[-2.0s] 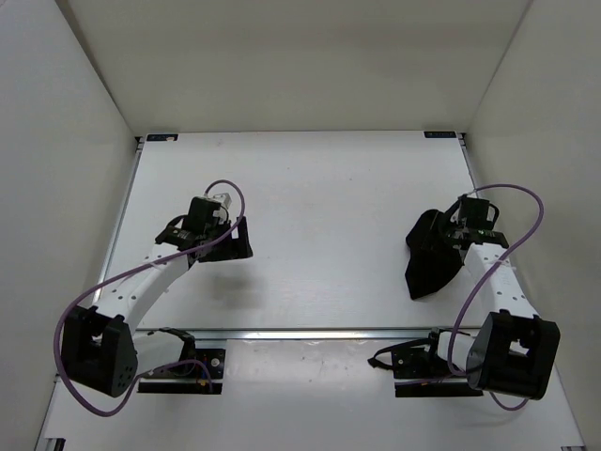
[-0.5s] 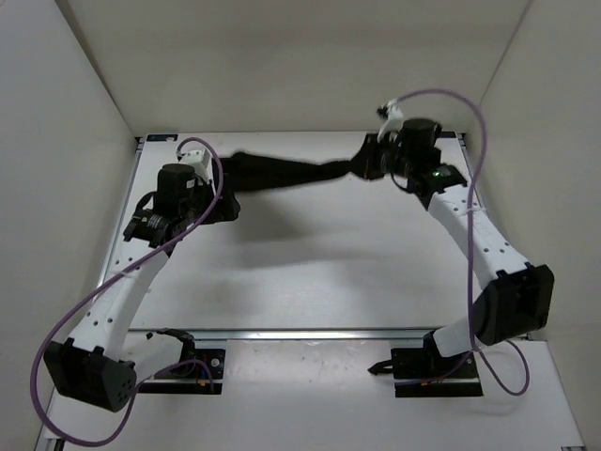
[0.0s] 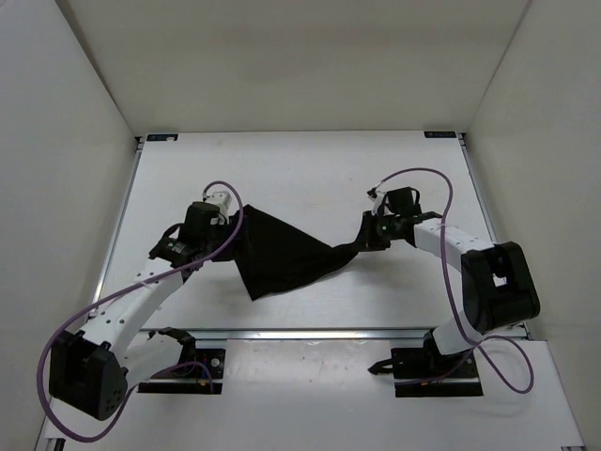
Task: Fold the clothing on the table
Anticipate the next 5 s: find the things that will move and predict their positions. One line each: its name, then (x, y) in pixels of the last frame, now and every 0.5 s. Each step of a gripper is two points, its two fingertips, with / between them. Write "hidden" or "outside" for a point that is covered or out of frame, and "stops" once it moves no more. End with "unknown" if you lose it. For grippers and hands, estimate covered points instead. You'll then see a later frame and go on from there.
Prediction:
black cloth: (283, 255) (286, 255) (286, 255) (286, 255) (288, 226) (293, 141) (324, 160) (303, 203) (311, 187) (306, 210) (303, 231)
robot's left gripper: (225, 248)/(255, 246) (242, 269)/(269, 265) (252, 268)/(272, 265) (252, 271)/(271, 268) (266, 263)/(266, 263) (234, 96)/(234, 96) (244, 134)/(244, 134) (233, 156)/(233, 156) (245, 140)/(245, 140) (246, 158)/(246, 158) (249, 189)/(249, 189)
robot's right gripper: (352, 249)/(352, 249) (345, 249)/(345, 249) (345, 249)/(345, 249) (347, 248)/(347, 248) (348, 243)/(348, 243) (380, 113)/(380, 113) (392, 138)/(392, 138) (379, 163)/(379, 163) (368, 124)/(368, 124) (375, 164)/(375, 164) (363, 189)/(363, 189)

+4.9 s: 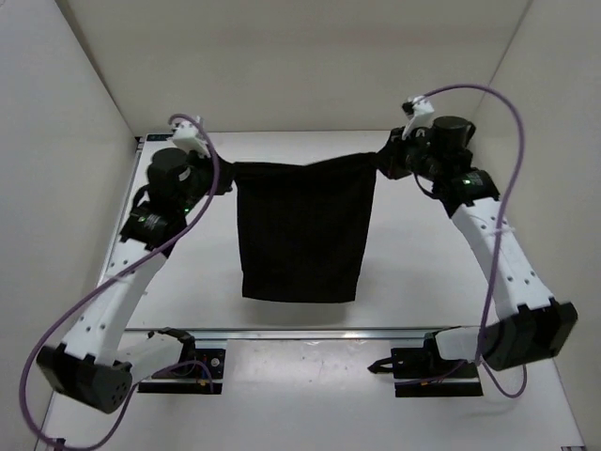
black cloth: (302, 227) (305, 243) (306, 221) (316, 180) (327, 160) (306, 230) (304, 242) (305, 239) stops
robot's left gripper: (240, 162)/(240, 162) (261, 225)/(261, 225) (264, 172)/(264, 172) (272, 145)/(272, 145) (278, 123)/(278, 123) (262, 224)/(262, 224) (257, 229)/(258, 228) (242, 210)/(267, 200) (262, 234)/(267, 233) (273, 239)/(273, 239) (270, 238)/(270, 238)
robot's right gripper: (371, 161)/(371, 161) (351, 206)/(351, 206) (349, 173)/(349, 173) (359, 159)/(359, 159) (397, 116)/(397, 116) (358, 249)/(358, 249) (339, 207)/(339, 207) (340, 204)/(348, 204) (348, 231)/(354, 231) (324, 221)/(324, 221) (325, 222)/(325, 222)

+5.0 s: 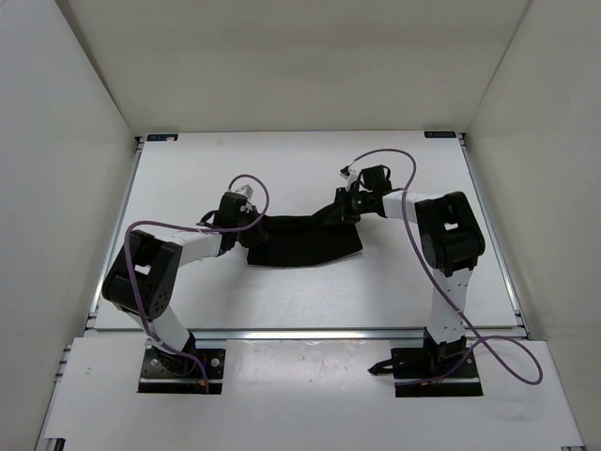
black cloth: (306, 238) (306, 236) (305, 236) (305, 236) (305, 235) (304, 233) (303, 230) (302, 231) (300, 231) (298, 232) (317, 225)
robot's left gripper: (270, 238)/(270, 238) (267, 236)/(267, 236) (281, 212)/(281, 212) (260, 175)/(260, 175) (278, 237)/(278, 237) (275, 240)/(275, 240) (271, 226)/(271, 225) (254, 224)/(270, 218) (247, 240)/(263, 235) (247, 242)/(259, 238) (258, 237)/(264, 235)
robot's right gripper: (324, 224)/(325, 224) (337, 207)/(337, 207) (338, 214)/(338, 214) (337, 209)/(337, 209) (302, 229)/(302, 229) (312, 207)/(312, 207) (329, 188)/(331, 189) (348, 224)/(360, 227) (342, 232)/(351, 233) (340, 231)/(341, 231) (354, 228)/(354, 228)

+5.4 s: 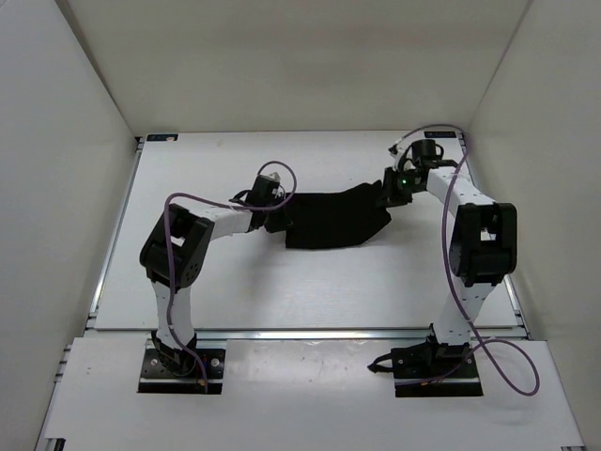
black cloth: (337, 217) (324, 218) (316, 221) (310, 219) (310, 220) stops
robot's left gripper: (291, 228)/(291, 228) (300, 223)/(300, 223) (296, 227)/(296, 227) (291, 227)/(292, 226) (292, 228)/(293, 228) (292, 230)/(294, 230) (292, 231)/(294, 230) (292, 231)/(293, 231) (292, 231)/(293, 230) (291, 231)/(294, 229) (264, 198)/(273, 194)
robot's right gripper: (375, 207)/(375, 207) (317, 196)/(317, 196) (302, 220)/(304, 220) (320, 195)/(331, 193) (319, 264)/(333, 257) (312, 243)/(331, 229) (308, 247)/(325, 232) (325, 224)/(325, 224) (323, 238)/(332, 229) (345, 229)/(345, 229) (323, 221)/(323, 221)

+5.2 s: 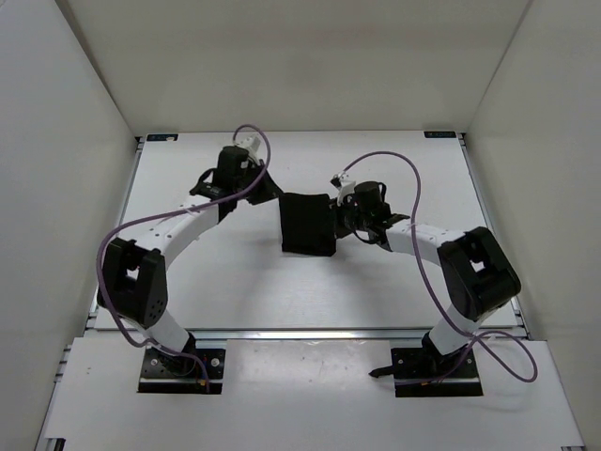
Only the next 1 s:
robot's left gripper: (283, 193)/(284, 193) (288, 252)/(288, 252) (265, 214)/(294, 213)
robot's right gripper: (319, 229)/(319, 229) (325, 234)/(325, 234) (348, 197)/(361, 196)

